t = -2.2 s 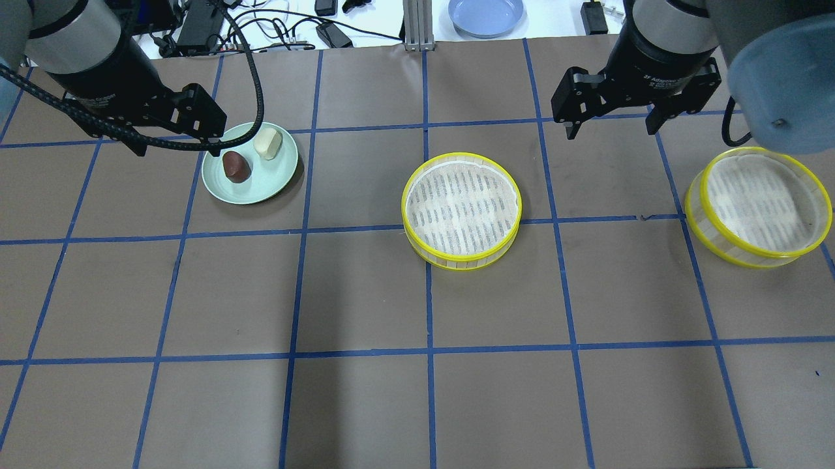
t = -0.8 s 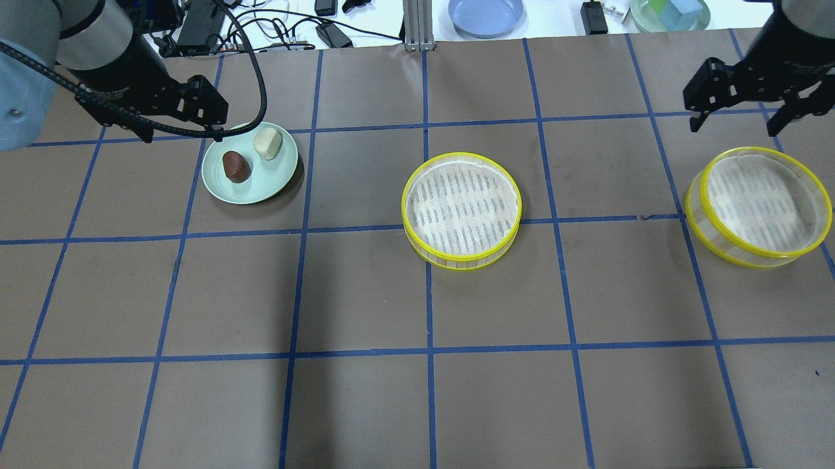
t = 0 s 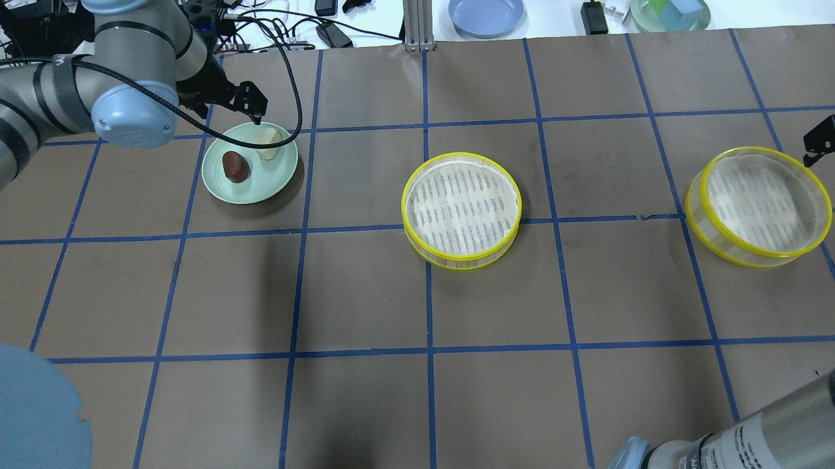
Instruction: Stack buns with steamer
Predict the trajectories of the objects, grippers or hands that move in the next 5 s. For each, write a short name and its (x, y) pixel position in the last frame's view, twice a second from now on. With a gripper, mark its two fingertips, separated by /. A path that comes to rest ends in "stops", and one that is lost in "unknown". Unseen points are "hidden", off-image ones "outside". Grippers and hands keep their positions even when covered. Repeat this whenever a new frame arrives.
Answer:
white bun: (269, 143) (269, 143) (269, 143) (267, 137) (264, 123) (296, 101) (362, 115) (403, 150) (423, 192) (434, 204) (444, 214)
yellow-rimmed steamer tray: (758, 207) (758, 207) (758, 207) (758, 207) (758, 207) (762, 209) (762, 210) (765, 206) (770, 201) (741, 187) (711, 173)
robot's left gripper: (210, 115)/(258, 120) (227, 125)/(266, 130) (246, 136)/(280, 141) (259, 146)/(281, 149) (262, 126)/(269, 126) (304, 95)/(310, 94) (376, 113)/(380, 112) (416, 162)/(420, 160) (419, 193)/(433, 188) (406, 203)/(448, 188) (384, 189)/(431, 175)
robot's right gripper: (809, 164)/outside (802, 190)/outside (796, 202)/outside (789, 212)/(828, 204) (798, 211)/(829, 204) (816, 218)/outside (805, 206)/(823, 205) (812, 205)/(816, 204) (828, 193)/(832, 192) (821, 180)/(825, 180) (790, 165)/(795, 164)

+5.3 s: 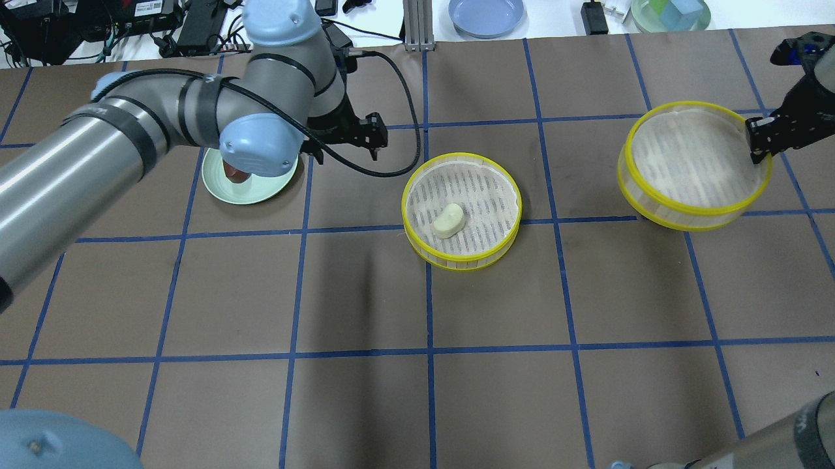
brown bun: (236, 165) (236, 165) (236, 165) (236, 165) (236, 165) (237, 168) (234, 161) (239, 149) (261, 134) (308, 126) (388, 145)
yellow-rimmed steamer tray: (694, 165) (594, 161) (510, 175) (476, 191) (470, 191) (463, 190) stops
robot's left gripper: (326, 161)/(374, 156) (223, 141)/(271, 141) (200, 146)/(244, 143) (206, 162)/(245, 154) (218, 169)/(255, 155) (230, 173)/(253, 164) (236, 167)/(244, 164) (232, 149)/(238, 146) (253, 132)/(257, 129) (309, 125)/(314, 121) (387, 139)/(392, 136)
robot's right gripper: (754, 159)/(759, 159) (659, 159)/(664, 159) (561, 182)/(566, 182) (536, 200)/(541, 201) (531, 197)/(536, 198) (523, 198)/(527, 199) (519, 199)/(524, 200) (510, 198)/(533, 201) (508, 166)/(561, 174) (551, 127)/(617, 133) (572, 105)/(649, 106)

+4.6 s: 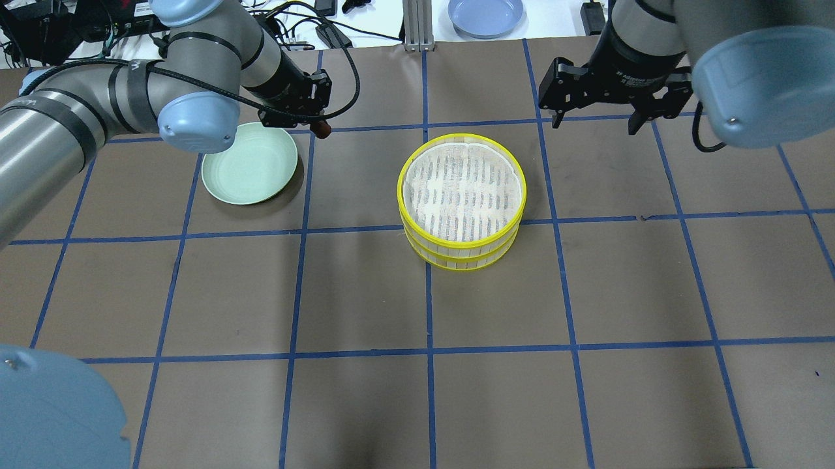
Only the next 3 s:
brown bun: (318, 125) (402, 148) (434, 165) (459, 180) stops
robot's left gripper: (320, 125)/(324, 121) (400, 145)/(405, 142) (420, 181)/(440, 167) (406, 183)/(450, 153) (338, 146)/(389, 131) (245, 132)/(299, 125) (183, 134)/(246, 130)
robot's right gripper: (557, 122)/(626, 128) (574, 101)/(651, 102) (574, 99)/(651, 95) (574, 102)/(650, 93) stops

